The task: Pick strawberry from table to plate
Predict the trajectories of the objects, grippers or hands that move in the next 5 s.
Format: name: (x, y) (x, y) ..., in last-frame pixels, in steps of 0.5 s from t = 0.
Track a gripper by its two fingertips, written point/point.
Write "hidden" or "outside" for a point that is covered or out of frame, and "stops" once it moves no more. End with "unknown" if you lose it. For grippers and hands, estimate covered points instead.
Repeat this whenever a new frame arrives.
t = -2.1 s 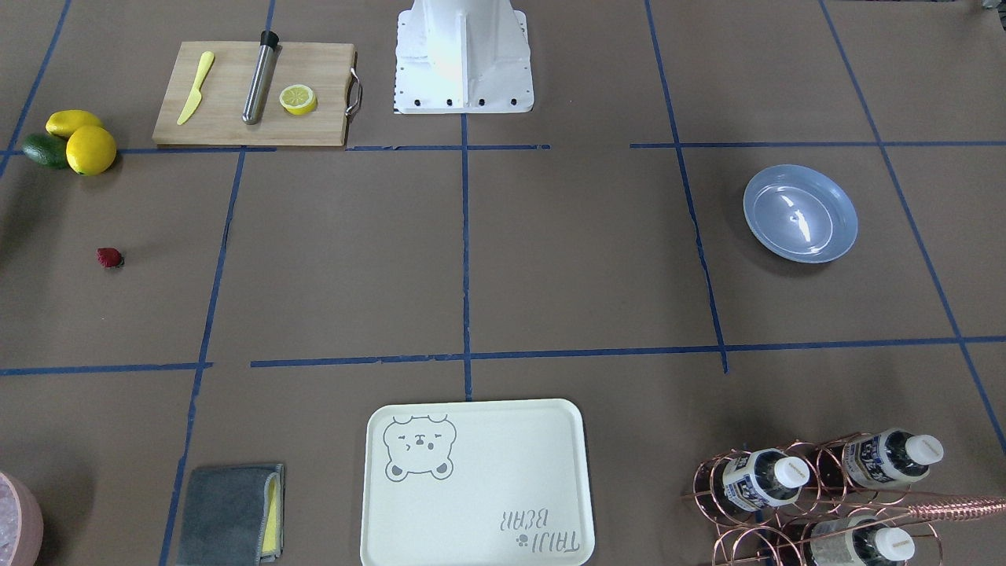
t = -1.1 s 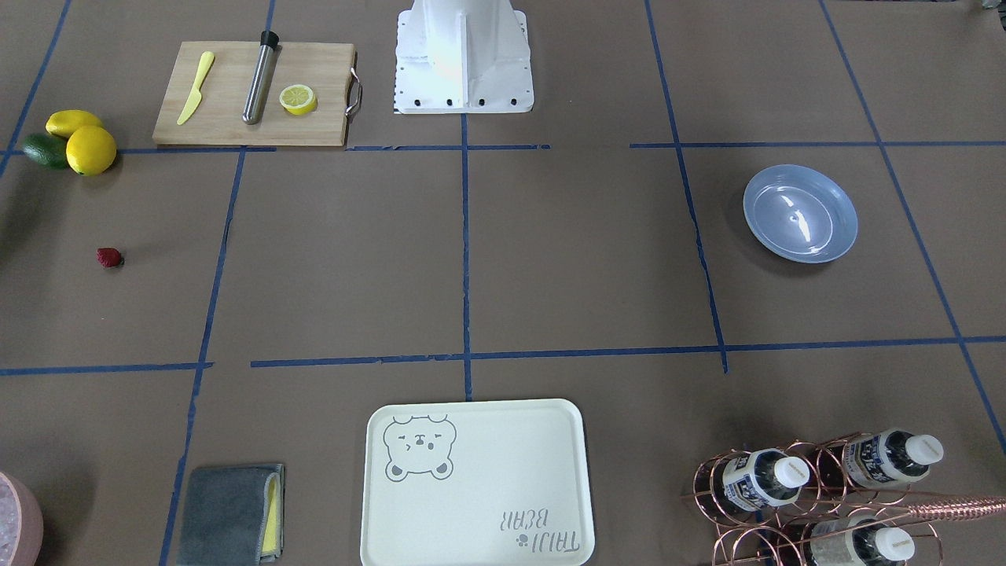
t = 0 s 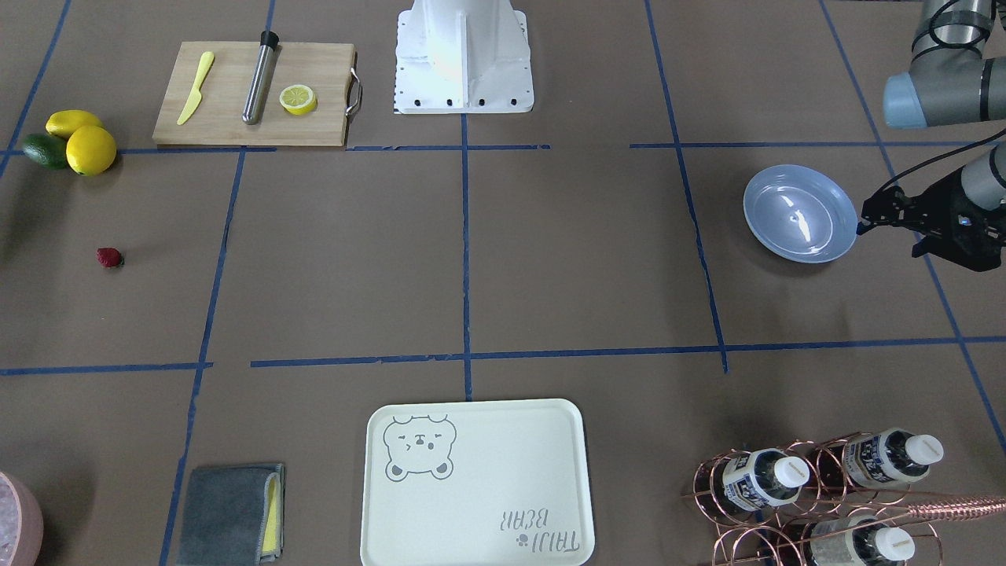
blue plate: (800, 214) (800, 214) (800, 214) (790, 212) (750, 210) (666, 211) (588, 223) (510, 235) (465, 243) stops
robot's left gripper: (905, 255)/(854, 234) (878, 248)/(830, 227) (870, 246)/(830, 226) (851, 241)/(837, 234) (812, 223)/(808, 221) (702, 220)/(700, 219) (555, 225)/(553, 224) (527, 240)/(524, 240) (520, 242)/(517, 242) (520, 242)/(505, 239) (520, 233)/(489, 225)
robot's right gripper: outside outside outside outside outside outside outside outside outside (5, 226)/outside (85, 255)/(25, 266)

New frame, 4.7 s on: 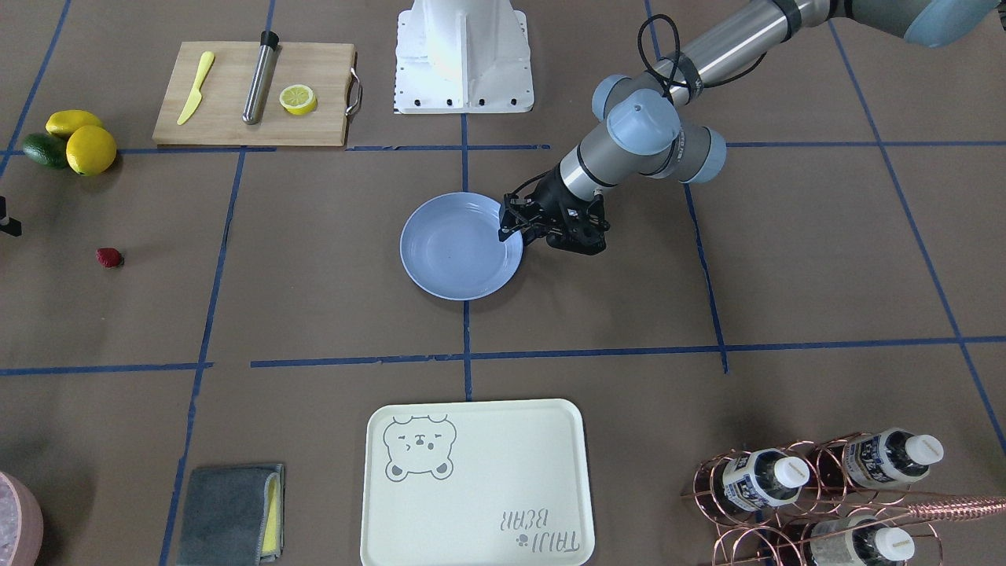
red strawberry: (110, 258) (110, 258) (110, 258) (110, 258) (166, 252) (224, 246) (298, 243) (385, 242) (459, 241) stops
robot's left gripper: (520, 239)/(498, 234) (520, 232)/(487, 224) (520, 231)/(487, 222) (524, 222)/(491, 212) (525, 218)/(493, 207) (569, 207)/(537, 194) (645, 204)/(611, 189) stops
robot's right gripper: (27, 233)/outside (103, 257)/(45, 267) (123, 253)/(68, 262) (132, 252)/(81, 261) (129, 257)/(110, 261) (256, 244)/(239, 247) (427, 217)/(409, 217) (467, 239)/(450, 237) (466, 244)/(448, 242) (466, 246)/(448, 244) (472, 250)/(450, 247)

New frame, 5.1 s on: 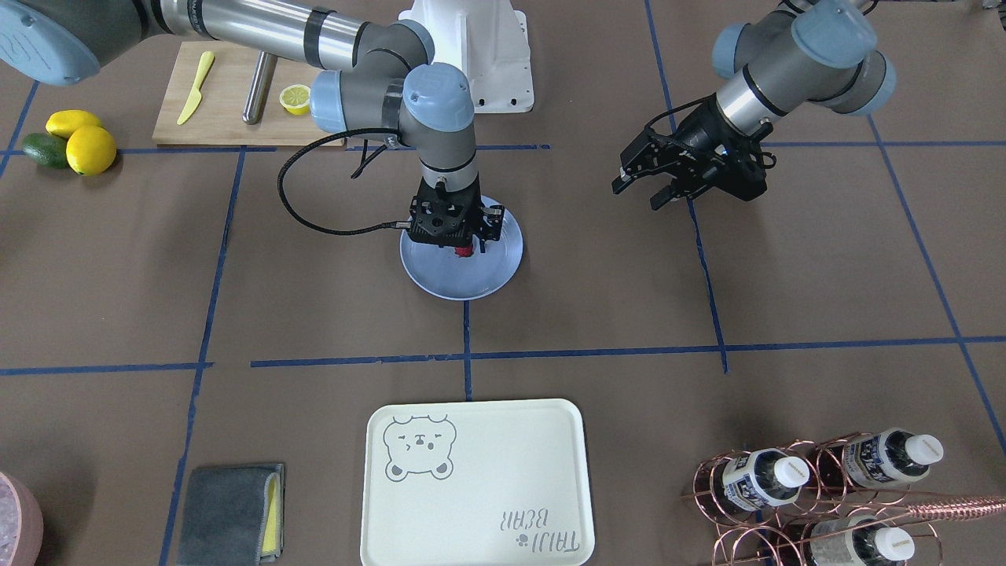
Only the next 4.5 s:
robot's left gripper: (650, 206)/(615, 190) (651, 206)/(615, 190) (659, 210)/(623, 195) (719, 217)/(675, 198) (828, 218)/(779, 198) (932, 211)/(878, 193) outside/(959, 197) outside/(998, 186) outside outside
robot's right gripper: (479, 249)/(442, 245) (458, 244)/(405, 239) (302, 234)/(244, 236) (83, 242)/(15, 252) outside outside outside outside outside outside

